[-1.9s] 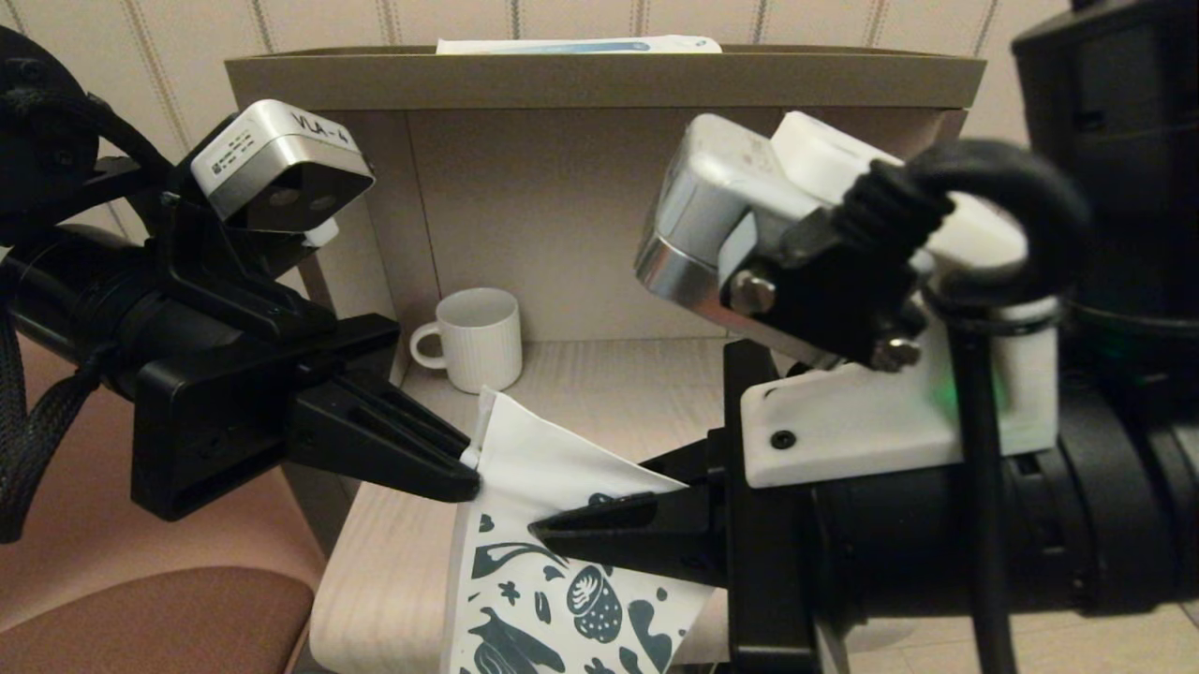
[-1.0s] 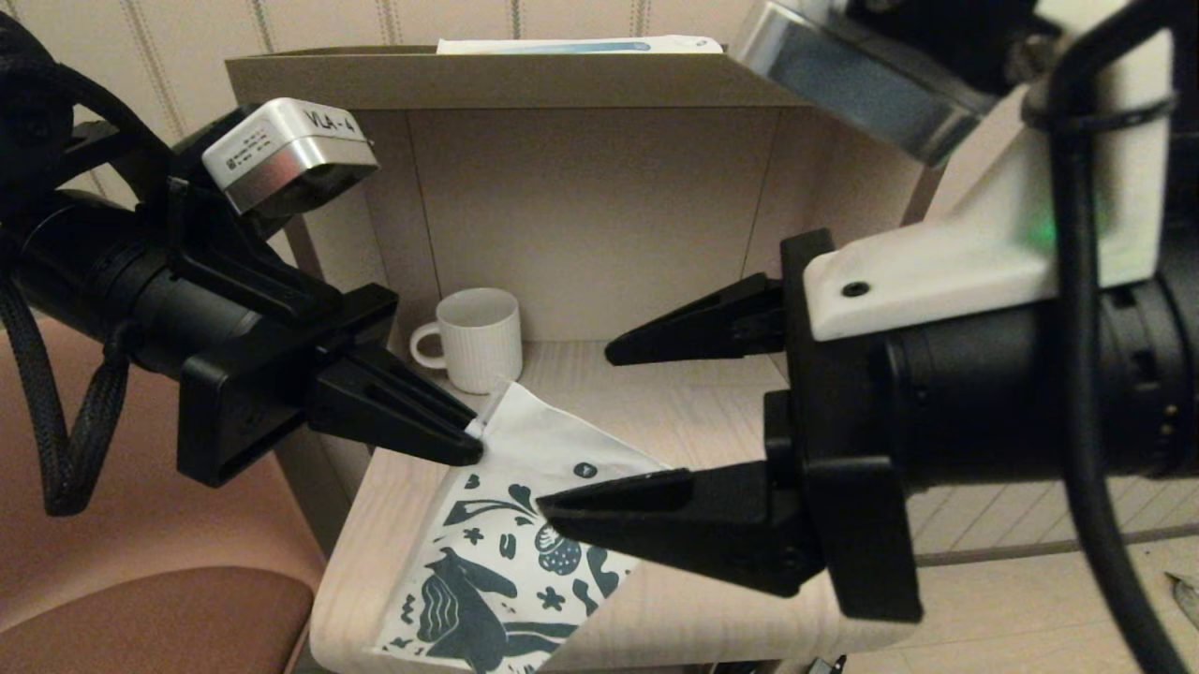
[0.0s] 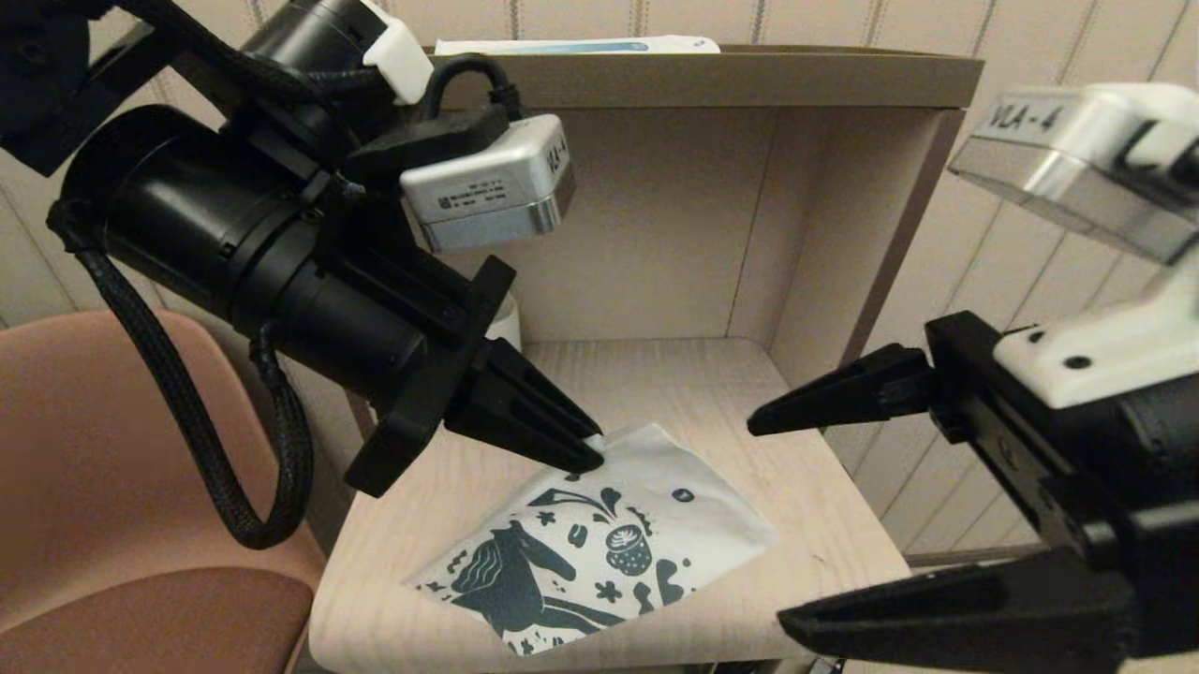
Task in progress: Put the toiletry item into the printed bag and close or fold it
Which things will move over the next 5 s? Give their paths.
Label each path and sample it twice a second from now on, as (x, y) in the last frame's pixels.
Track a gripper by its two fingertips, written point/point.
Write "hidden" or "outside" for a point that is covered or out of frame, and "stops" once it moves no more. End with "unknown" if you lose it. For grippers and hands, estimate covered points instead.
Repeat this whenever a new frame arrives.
white zip bag with horse print: (592, 543) (593, 541) (611, 564) (597, 539) (586, 544) (584, 554) (586, 557) (585, 559) (581, 560) (576, 559) (570, 557)
robot's left gripper: (598, 453)/(596, 460) (588, 465)/(587, 473) (609, 485)/(608, 494) (587, 468)/(586, 476) (567, 437)/(565, 445) (570, 471)/(567, 480) (566, 465)/(564, 474) (551, 451)/(548, 460) (544, 455)/(542, 463) stops
robot's right gripper: (780, 620)/(749, 423) (740, 566)/(719, 386) (749, 563)/(727, 400) (708, 570)/(682, 411) (672, 603)/(657, 433) (648, 614)/(636, 426) (542, 538)/(593, 392) (542, 592)/(591, 435) (536, 567)/(594, 416) (527, 575)/(594, 415) (547, 544)/(600, 423)

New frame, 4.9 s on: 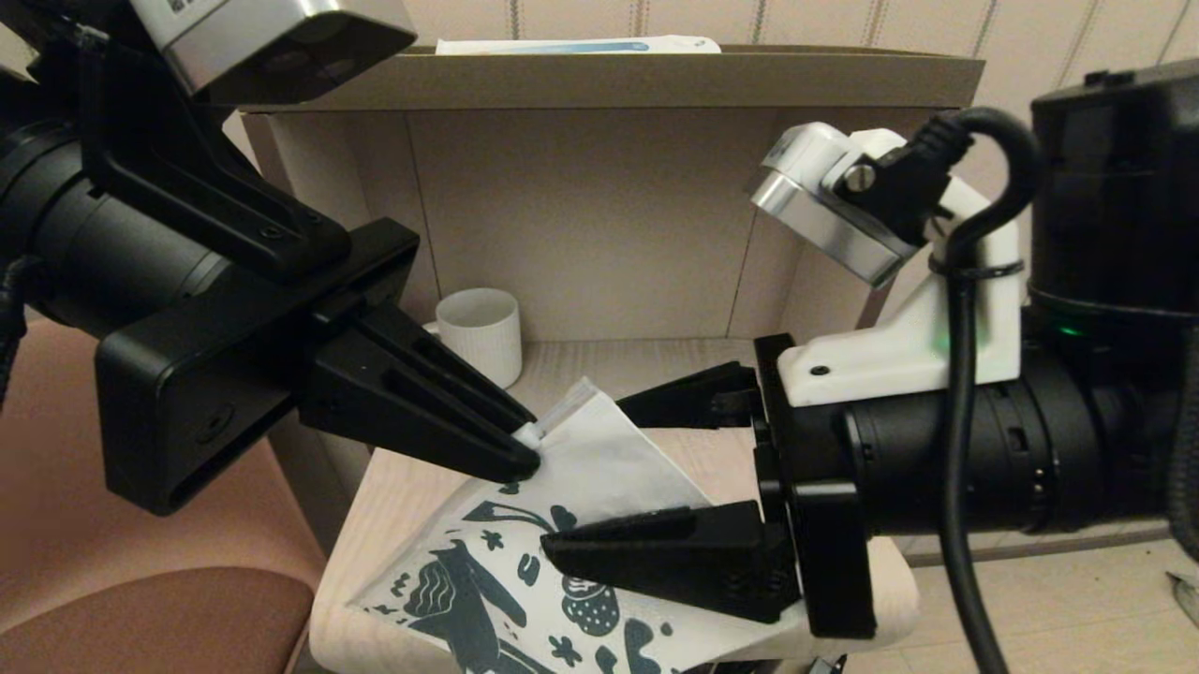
white zip bag with horse print: (571, 558) (564, 548) (562, 541) (590, 558) (618, 575) (646, 562) (674, 548) (718, 486) (756, 355) (807, 230) (763, 202)
robot's left gripper: (539, 456)/(536, 465) (537, 458)/(534, 467) (524, 478)/(520, 487) (518, 495)/(515, 503) (490, 443)/(488, 448) (487, 438)/(486, 442) (495, 433)/(493, 437) (501, 466)/(499, 470) (486, 483)/(485, 486) (479, 472)/(474, 483) (500, 437)/(453, 473)
robot's right gripper: (545, 555)/(604, 419) (574, 465)/(577, 458) (565, 505)/(567, 498) (584, 508)/(587, 500) (601, 530)/(603, 521) (601, 526)/(603, 517) (636, 520)/(637, 512) (684, 439)/(685, 433) (722, 299)/(724, 295) (817, 152)/(818, 152) (778, 59)/(779, 62)

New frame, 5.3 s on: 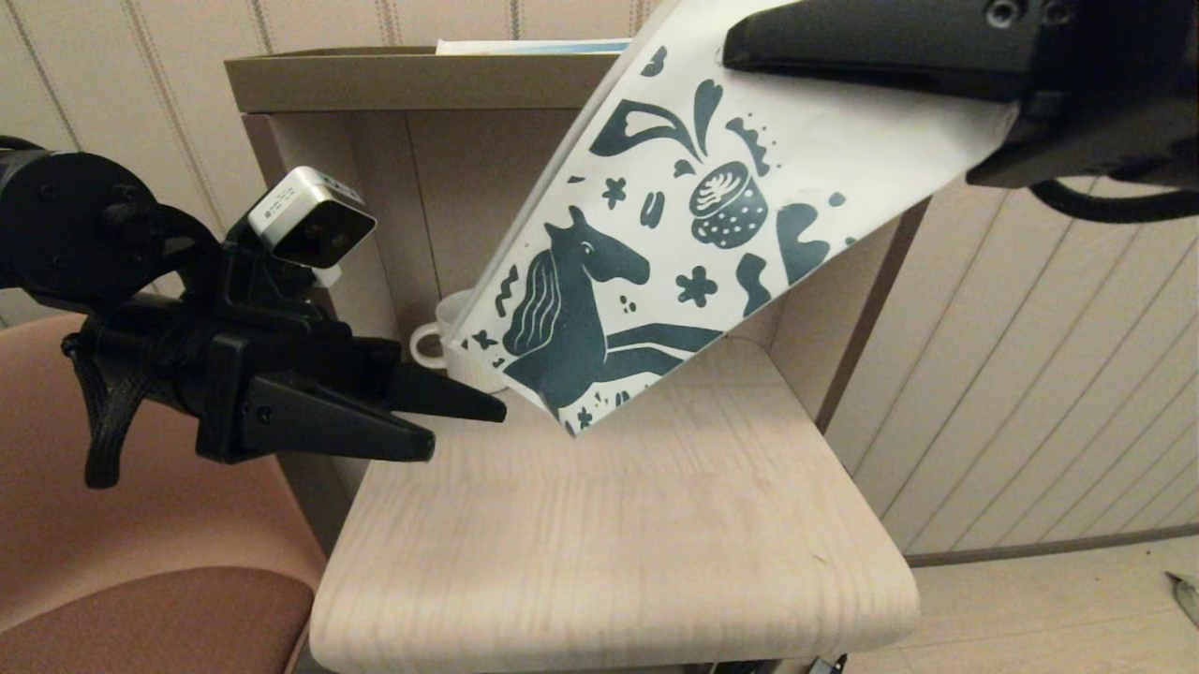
white zip bag with horse print: (721, 193) (703, 168) (683, 152) (653, 196) (637, 186) (622, 176) (607, 180) (593, 192) (579, 205) (574, 214) (579, 225)
robot's left gripper: (506, 420)/(432, 453) (514, 421)/(434, 453) (501, 400)/(421, 421) (499, 396)/(414, 417) (495, 393)/(401, 419) (495, 398)/(401, 424) (499, 403)/(403, 431) (501, 402)/(403, 431) (486, 406)/(436, 421) (467, 414)/(464, 415) (462, 410)/(459, 411)
robot's right gripper: (726, 57)/(728, 61) (698, 9)/(700, 17) outside (654, 21)/(657, 31) (587, 72)/(592, 79) (617, 4)/(621, 14) outside (599, 16)/(602, 25) (572, 40)/(577, 49) (570, 46)/(574, 55) (553, 105)/(568, 122)

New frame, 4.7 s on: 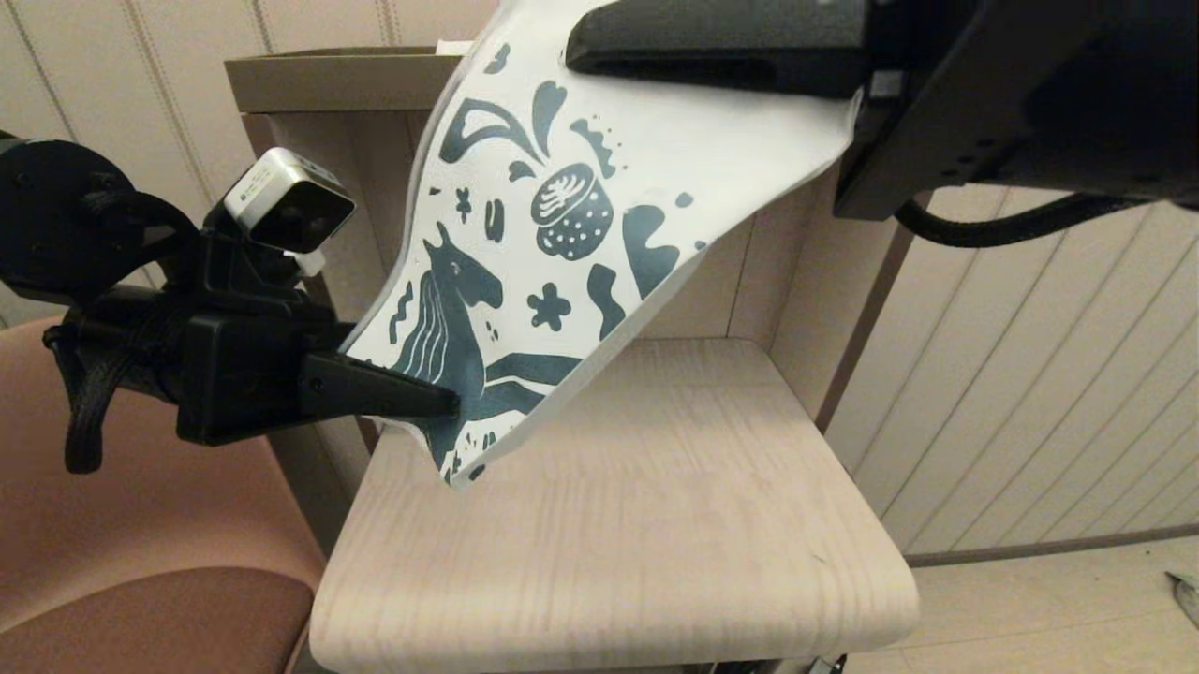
white zip bag with horse print: (573, 217) (584, 233) (596, 248) (627, 302) (695, 391) (761, 460) (780, 508) (783, 568) (773, 587) (777, 609) (794, 648)
robot's left gripper: (463, 411)/(460, 412) (462, 411)/(459, 412) (456, 412)/(452, 413) (483, 444)/(481, 446) (524, 483)/(523, 486) (547, 559)/(545, 565) (548, 571)/(546, 577) (524, 601)/(522, 609) (521, 622)/(518, 630) (529, 627)/(527, 635) (540, 633)/(538, 641)
robot's right gripper: (569, 59)/(573, 67) (522, 112)/(581, 164) (545, 225)/(639, 250) (824, 252)/(848, 247) (902, 367)/(909, 289) (859, 389)/(862, 331) (870, 442)/(867, 436) (905, 522)/(892, 488) (938, 590)/(876, 441) (945, 561)/(876, 397) (900, 663)/(824, 440)

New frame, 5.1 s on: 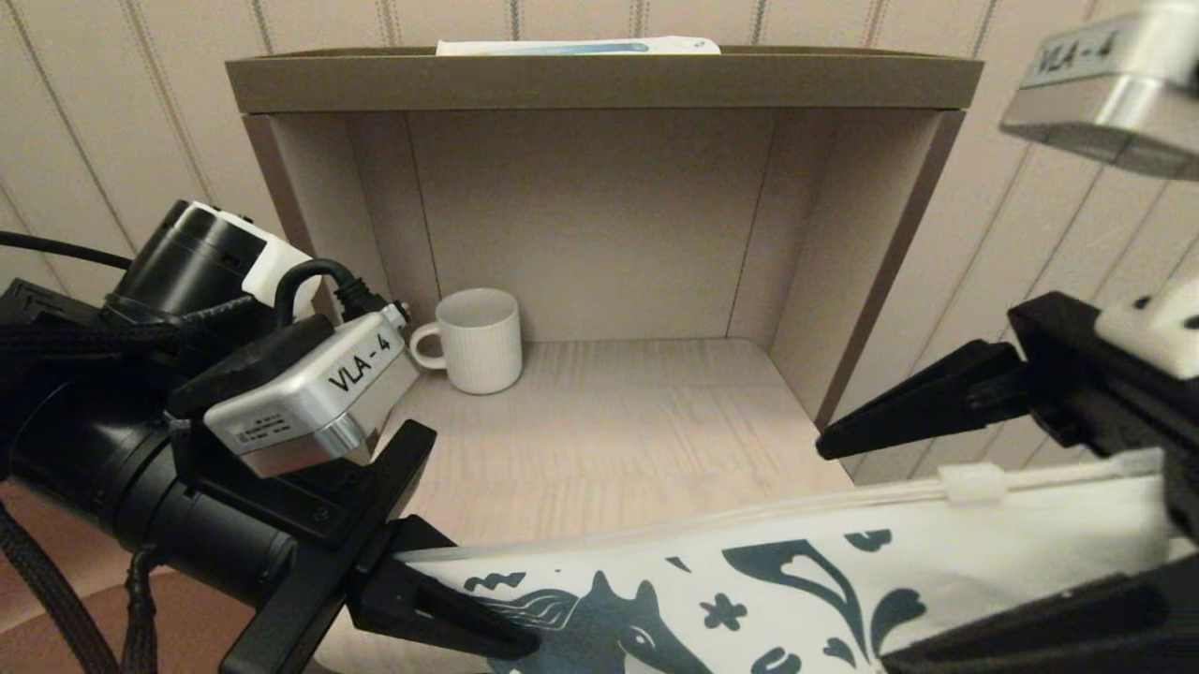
white zip bag with horse print: (796, 653) (796, 655) (798, 660) (796, 657) (794, 650) (784, 624) (760, 614) (694, 647) (615, 672) (505, 672) (464, 672)
robot's left gripper: (540, 633)/(539, 641) (540, 636)/(538, 643) (542, 636)/(540, 644) (542, 636)/(540, 643) (542, 636)/(540, 643) (540, 641)/(538, 650) (551, 552)/outside (543, 468)/(486, 672) (548, 444)/(489, 662) (542, 435)/(479, 648) (534, 439)/(468, 651)
robot's right gripper: (888, 672)/(816, 446) outside/(803, 468) outside/(836, 472) outside/(856, 473) (911, 620)/(871, 522) (892, 576)/(888, 566) (887, 583)/(883, 574) (866, 652)/(861, 641) outside outside outside

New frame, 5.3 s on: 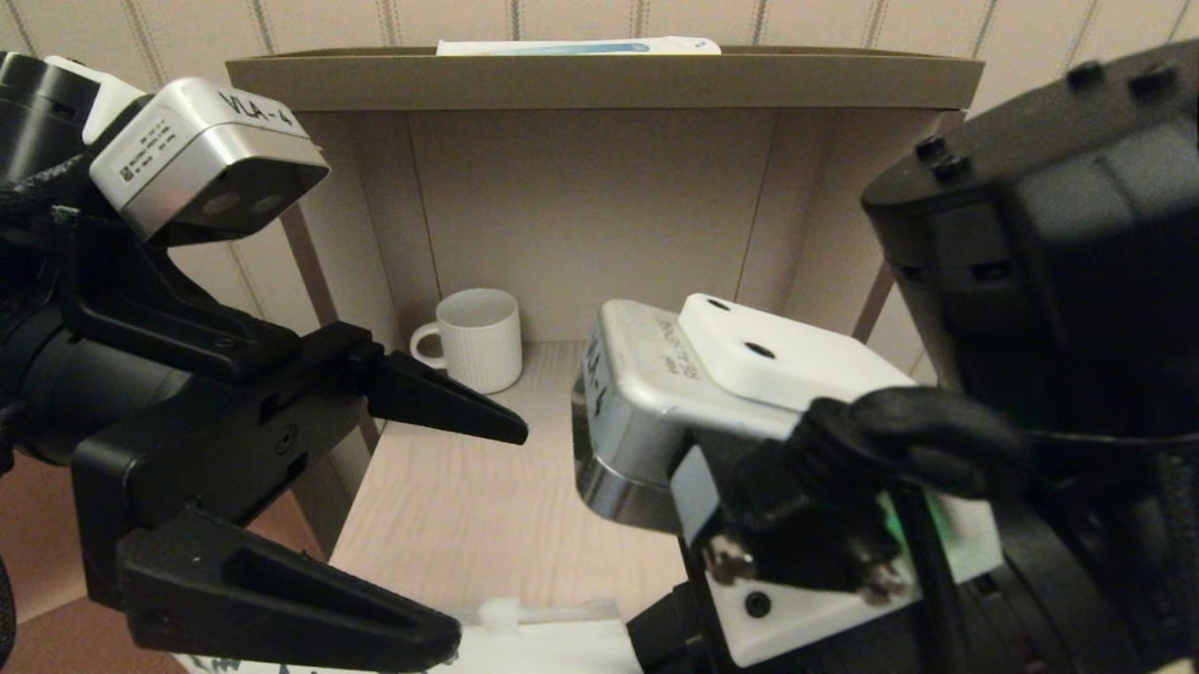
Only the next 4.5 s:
white zip bag with horse print: (422, 672) (423, 658) (425, 648) (426, 638) (427, 629) (423, 628) (420, 628) (415, 628) (408, 630) (401, 632)
robot's left gripper: (529, 435)/(462, 640) (514, 460)/outside (498, 463)/outside (503, 481)/outside (528, 489)/outside (536, 490)/outside (533, 490)/outside (533, 484)/outside (529, 481)/outside (528, 483)/outside
robot's right gripper: outside outside (512, 653)/(513, 643) (496, 642)/(498, 632) (504, 658)/(506, 647) (505, 655)/(507, 644) (490, 639)/(493, 628) outside/(496, 671) outside (469, 670)/(472, 659)

